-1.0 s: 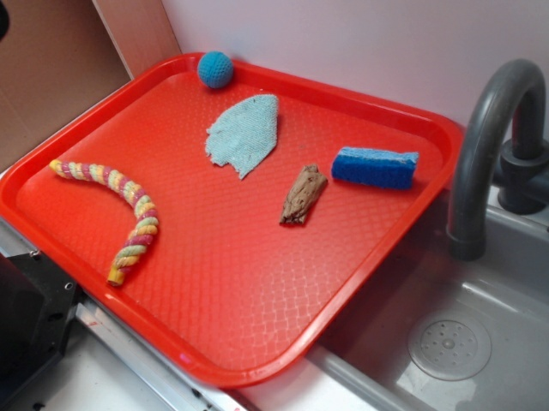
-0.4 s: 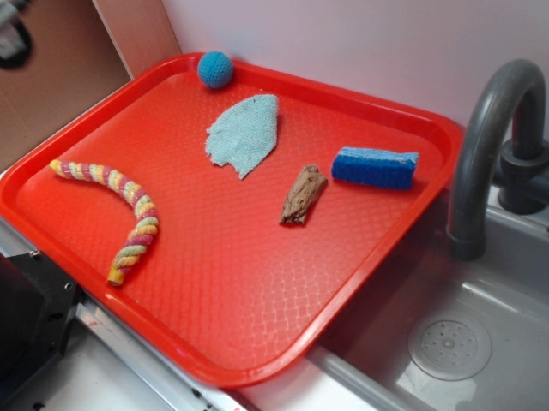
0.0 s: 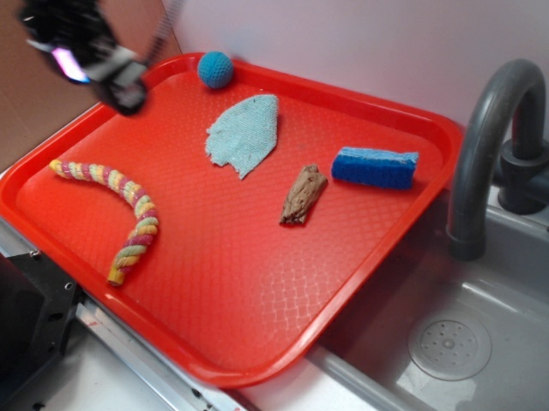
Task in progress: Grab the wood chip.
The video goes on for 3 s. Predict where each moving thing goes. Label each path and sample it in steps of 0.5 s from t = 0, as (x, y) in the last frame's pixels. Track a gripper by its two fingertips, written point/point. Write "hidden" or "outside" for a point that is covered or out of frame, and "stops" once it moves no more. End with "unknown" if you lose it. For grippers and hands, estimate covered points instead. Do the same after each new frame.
brown wood chip: (304, 194) (304, 194) (304, 194) (290, 180) (266, 156) (243, 132) (229, 117)
robot's right gripper: (101, 81)/(140, 102) (252, 136)/(295, 158) (289, 154)/(336, 175) (288, 179)/(330, 206) (299, 186)/(327, 205) (289, 174)/(309, 189) (200, 52)/(217, 60)

